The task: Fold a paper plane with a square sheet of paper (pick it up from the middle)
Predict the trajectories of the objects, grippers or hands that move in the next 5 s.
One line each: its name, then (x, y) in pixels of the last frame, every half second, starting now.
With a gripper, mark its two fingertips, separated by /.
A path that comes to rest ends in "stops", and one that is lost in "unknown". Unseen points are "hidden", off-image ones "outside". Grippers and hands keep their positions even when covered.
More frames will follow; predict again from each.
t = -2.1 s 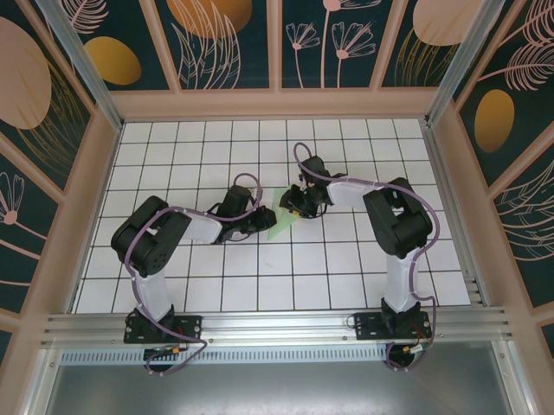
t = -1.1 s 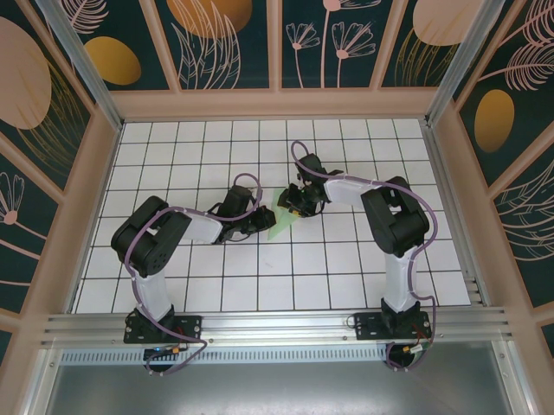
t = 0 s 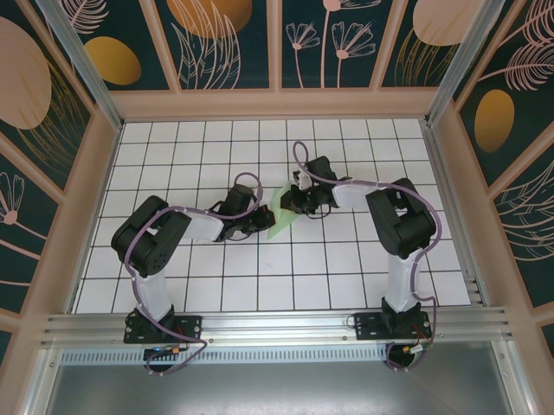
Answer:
robot's right gripper: (280, 206)/(282, 207) (282, 209)/(284, 210) (282, 210)/(283, 210) (282, 210)/(283, 210) (282, 209)/(283, 210) (282, 212)/(282, 212) (282, 207)/(282, 207) (290, 196)/(290, 196) (281, 205)/(281, 205) (284, 203)/(285, 203) (283, 200)/(283, 201)

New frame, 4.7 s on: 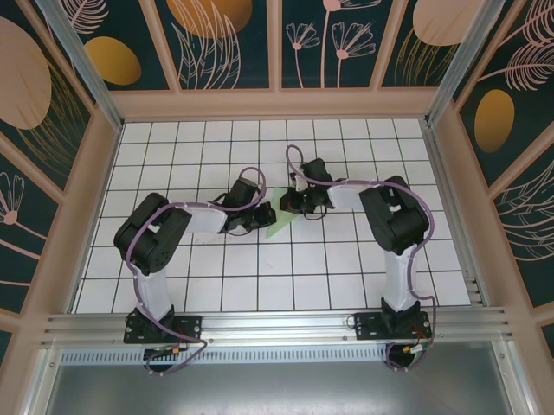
robot's left gripper: (274, 220)/(275, 220) (274, 220)/(275, 220) (274, 220)/(275, 220) (274, 220)/(275, 220) (274, 219)/(275, 219) (277, 216)/(279, 215) (278, 223)/(280, 222) (278, 224)/(279, 224) (277, 227)/(278, 227) (275, 231)/(276, 231) (274, 237)/(274, 237)
robot's right gripper: (281, 207)/(281, 207) (284, 195)/(285, 195) (303, 176)/(303, 176) (281, 204)/(281, 204) (281, 210)/(281, 210) stops

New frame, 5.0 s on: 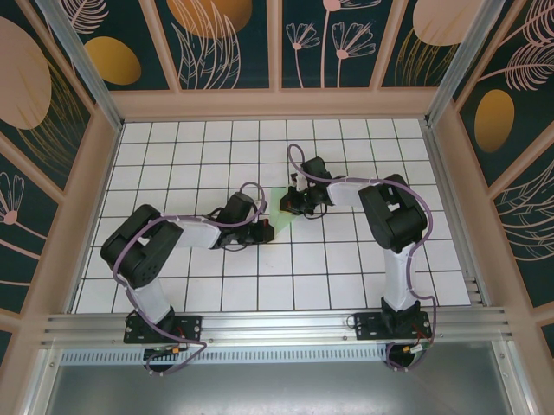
robot's left gripper: (274, 237)/(274, 237) (275, 226)/(275, 226) (275, 224)/(276, 224) (272, 229)/(273, 229) (273, 229)/(273, 229) (272, 229)/(273, 229) (272, 230)/(273, 230) (273, 231)/(273, 231) (273, 218)/(282, 215) (250, 213)/(266, 206) (243, 214)/(266, 204)
robot's right gripper: (281, 210)/(281, 210) (281, 210)/(281, 210) (281, 210)/(281, 210) (280, 209)/(280, 209) (277, 217)/(277, 217) (275, 220)/(275, 220) (285, 202)/(285, 202) (299, 180)/(299, 181) (294, 191)/(304, 197) (282, 200)/(290, 204) (279, 198)/(286, 203)

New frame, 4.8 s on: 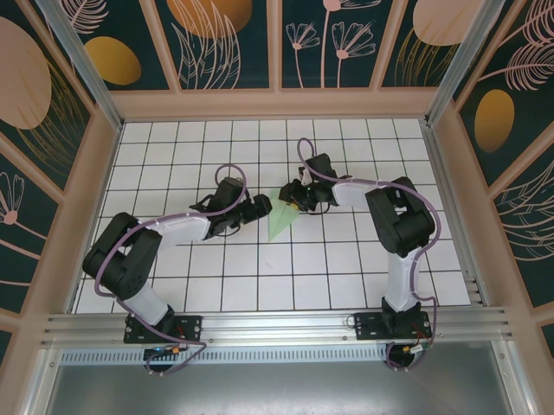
light green folded paper: (283, 209) (283, 209) (282, 207) (281, 203) (279, 195) (277, 182) (276, 178) (275, 181) (271, 182) hidden (238, 201)
robot's left gripper: (246, 215)/(267, 206) (242, 213)/(265, 203) (241, 213)/(264, 203) (237, 207)/(260, 197) (254, 204)/(269, 196) (265, 200)/(276, 192) (267, 200)/(276, 192) (270, 196)/(271, 195) (258, 191)/(259, 191) (225, 193)/(226, 193) (234, 204)/(252, 203)
robot's right gripper: (280, 199)/(287, 203) (280, 200)/(288, 204) (278, 202)/(285, 206) (275, 208)/(276, 209) (278, 183)/(278, 183) (275, 179)/(275, 179) (274, 177)/(274, 177) (275, 183)/(276, 184) (292, 177)/(303, 184) (307, 184)/(323, 192) (308, 189)/(325, 198)

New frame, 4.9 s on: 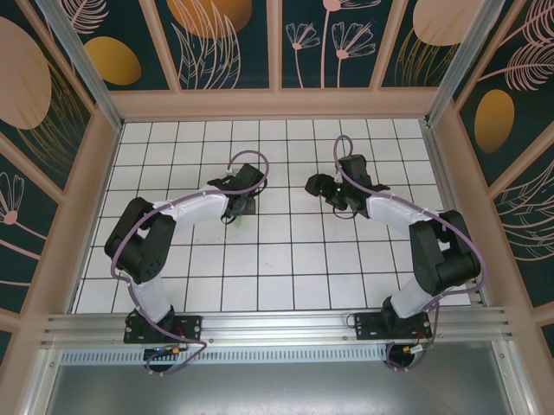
light green folded paper: (238, 201) (237, 201) (237, 201) (255, 201) (271, 200) (272, 200) (268, 204) (267, 206) (268, 207) stops
robot's left gripper: (232, 204)/(245, 204) (210, 193)/(236, 183) (188, 207)/(212, 191) (196, 208)/(219, 193) (208, 206)/(229, 192) (209, 203)/(229, 188) (212, 204)/(231, 190) (217, 208)/(234, 194) (226, 210)/(242, 196) (244, 219)/(258, 206) (254, 218)/(265, 206)
robot's right gripper: (309, 187)/(325, 196) (269, 204)/(281, 208) (230, 205)/(237, 207) (244, 214)/(251, 214) (273, 208)/(280, 208) (257, 198)/(263, 199) (251, 210)/(257, 211) (272, 207)/(276, 207) (276, 209)/(280, 210) (280, 210)/(283, 212) (282, 210)/(285, 212)

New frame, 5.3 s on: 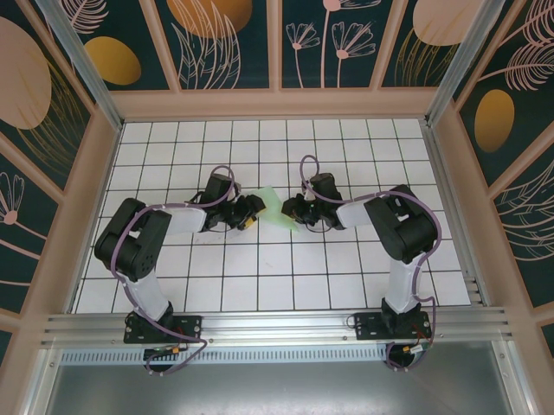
robot's left gripper: (256, 218)/(265, 209) (264, 210)/(264, 209) (264, 209)/(264, 209) (265, 208)/(265, 207) (265, 209)/(265, 208) (264, 208)/(266, 206) (246, 197)/(257, 184) (238, 206)/(252, 192) (241, 205)/(254, 192) (250, 207)/(260, 198) (257, 210)/(264, 204)
robot's right gripper: (282, 211)/(285, 212) (280, 208)/(287, 212) (283, 208)/(299, 205) (277, 222)/(288, 213) (276, 219)/(283, 212) (274, 212)/(276, 210) (272, 214)/(273, 214) (272, 213)/(272, 213) (270, 210)/(271, 210) (274, 212)/(274, 212) (276, 211)/(276, 211)

